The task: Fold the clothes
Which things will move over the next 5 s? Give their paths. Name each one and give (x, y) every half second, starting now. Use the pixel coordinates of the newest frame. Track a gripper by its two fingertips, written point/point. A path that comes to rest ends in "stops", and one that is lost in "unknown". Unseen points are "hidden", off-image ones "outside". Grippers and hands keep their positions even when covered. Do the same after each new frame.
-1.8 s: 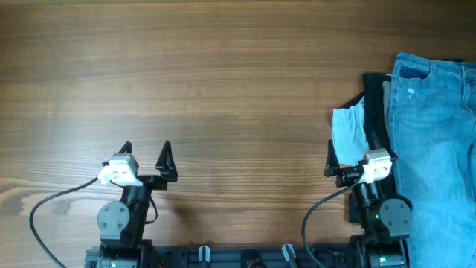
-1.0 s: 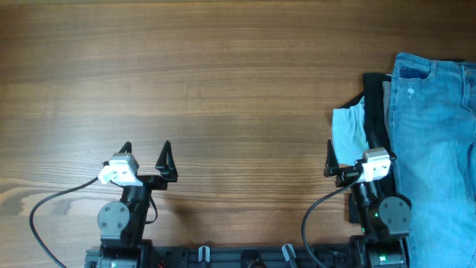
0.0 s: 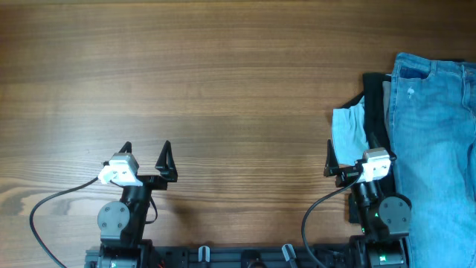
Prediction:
light blue jeans: (437, 160) (437, 160) (437, 160) (437, 160) (437, 160) (437, 160) (437, 160) (423, 159) (357, 154) (291, 150) (281, 150)
robot's left gripper: (130, 143)/(166, 142) (130, 143)/(166, 142) (134, 142)/(170, 143) (116, 120)/(158, 114) (130, 89)/(170, 81) (137, 88)/(175, 79) (142, 89)/(179, 81) (144, 90)/(179, 81) (126, 73)/(160, 69) (69, 89)/(116, 85) (164, 76)/(185, 74)
robot's right gripper: (329, 141)/(370, 134) (329, 141)/(370, 134) (329, 141)/(370, 133) (339, 116)/(382, 112) (377, 40)/(407, 52) (385, 82)/(414, 93) (385, 72)/(402, 80) (398, 82)/(402, 84) outside (178, 67)/(209, 51) (334, 2)/(374, 6)

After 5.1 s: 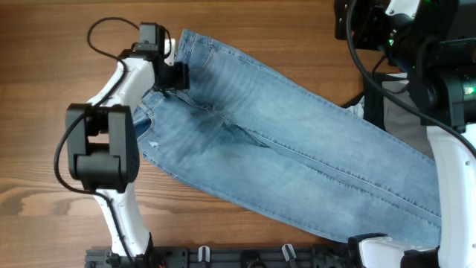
light blue jeans: (281, 150) (265, 149) (190, 156) (182, 160) (171, 158) (142, 165) (139, 164) (181, 140) stops
robot's left gripper: (169, 81)/(189, 80) (153, 86)/(154, 86) (60, 134)/(60, 134) (119, 105)/(119, 105) (131, 116)/(131, 116) (84, 134)/(96, 123) (73, 116)/(96, 99) (78, 123)/(101, 107) (21, 219)/(25, 204) (36, 234)/(39, 213) (34, 214)/(34, 213)
robot's right gripper: (336, 3)/(376, 8) (334, 16)/(373, 22) (331, 50)/(367, 56) (310, 52)/(344, 57) (303, 60)/(336, 66) (282, 92)/(301, 95) (284, 77)/(284, 77) (336, 47)/(352, 58) (284, 57)/(304, 61) (289, 73)/(312, 78) (326, 108)/(345, 118)

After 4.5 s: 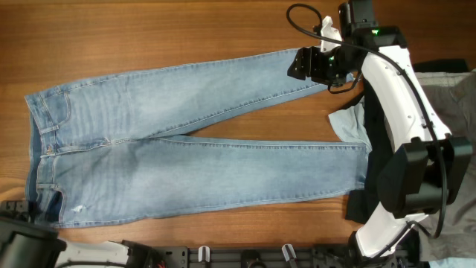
light blue jeans: (181, 140) (181, 140) (180, 139) (180, 139) (171, 116) (173, 104) (177, 101) (177, 100) (174, 100) stops
robot's left gripper: (36, 234)/(39, 213) (34, 214)/(34, 213) (33, 214)/(34, 213) (33, 213)/(34, 212) (8, 195)/(8, 194) (5, 146)/(6, 145) (20, 122)/(21, 121) (42, 120)/(48, 105) (33, 140)/(33, 140) (28, 140)/(36, 123) (75, 137)/(76, 136)
robot's right gripper: (289, 73)/(312, 78) (326, 108)/(345, 118) (328, 176)/(348, 191) (332, 191)/(332, 192) (337, 105)/(337, 106) (337, 54)/(337, 54) (323, 43)/(325, 49) (301, 58)/(314, 79) (306, 80)/(329, 96) (307, 81)/(329, 96) (319, 39)/(344, 49)

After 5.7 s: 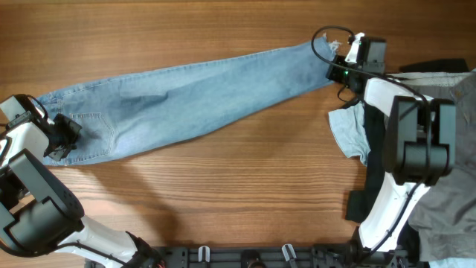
light blue jeans: (173, 102) (188, 106) (189, 106) (189, 106) (189, 106) (189, 106) (189, 106) (186, 107) (177, 108) (170, 109) (170, 109)
robot's left gripper: (76, 138)/(77, 136) (70, 141)/(75, 133) (32, 115)/(46, 100) (31, 117)/(56, 103) (49, 115)/(60, 110) outside (31, 116)/(48, 105) (58, 107)/(59, 107) (10, 124)/(11, 123) (40, 126)/(50, 111) (65, 131)/(78, 116)
robot's right gripper: (333, 65)/(334, 66) (354, 64)/(376, 74) (350, 34)/(378, 48) (347, 43)/(375, 56) (346, 48)/(374, 63) (346, 48)/(374, 64) (346, 47)/(374, 63) (346, 48)/(373, 65) (346, 48)/(373, 65) (322, 30)/(342, 31) (317, 55)/(335, 54)

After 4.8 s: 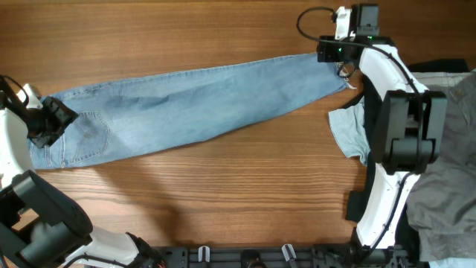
light blue jeans: (170, 109) (170, 109) (170, 109) (170, 109) (191, 99) (208, 94) (210, 94) (212, 91) (222, 88) (203, 91) (189, 96)
robot's left gripper: (65, 129)/(77, 115) (65, 132)/(79, 117) (66, 133)/(79, 118) (66, 133)/(79, 118) (66, 130)/(77, 118) (66, 130)/(78, 117) (80, 131)/(93, 118) (82, 131)/(93, 120) (52, 111)/(64, 101) (37, 105)/(50, 94) (39, 107)/(54, 95)
robot's right gripper: (318, 48)/(339, 48) (313, 55)/(340, 51) (324, 57)/(327, 57) (324, 58)/(331, 58) (345, 40)/(345, 40) (362, 38)/(382, 48) (353, 54)/(376, 57) (356, 51)/(356, 51) outside (167, 80)/(168, 80) (124, 86)/(135, 80)

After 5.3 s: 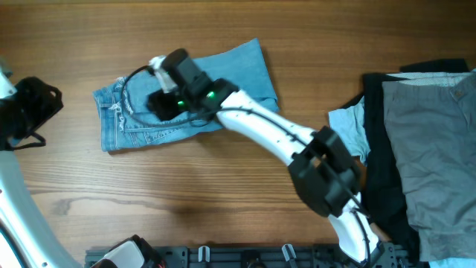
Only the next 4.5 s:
light blue jeans: (189, 99) (189, 99) (189, 99) (188, 98) (187, 100) (187, 100) (184, 101) (179, 102) stops
robot's left gripper: (42, 107)/(58, 93) (99, 84)/(117, 74) (126, 106)/(139, 97) (134, 104)/(134, 104) (113, 106)/(115, 105) (106, 125)/(124, 114) (134, 129)/(135, 129) (108, 92)/(109, 92) (95, 121)/(110, 110) (125, 126)/(125, 126)
robot's right gripper: (148, 106)/(165, 97) (273, 53)/(292, 55) (268, 85)/(287, 86) (268, 85)/(287, 86) (271, 85)/(290, 86) (270, 85)/(290, 86) (270, 84)/(290, 86) (269, 96)/(280, 97) (257, 100)/(276, 100) (249, 79)/(258, 77)

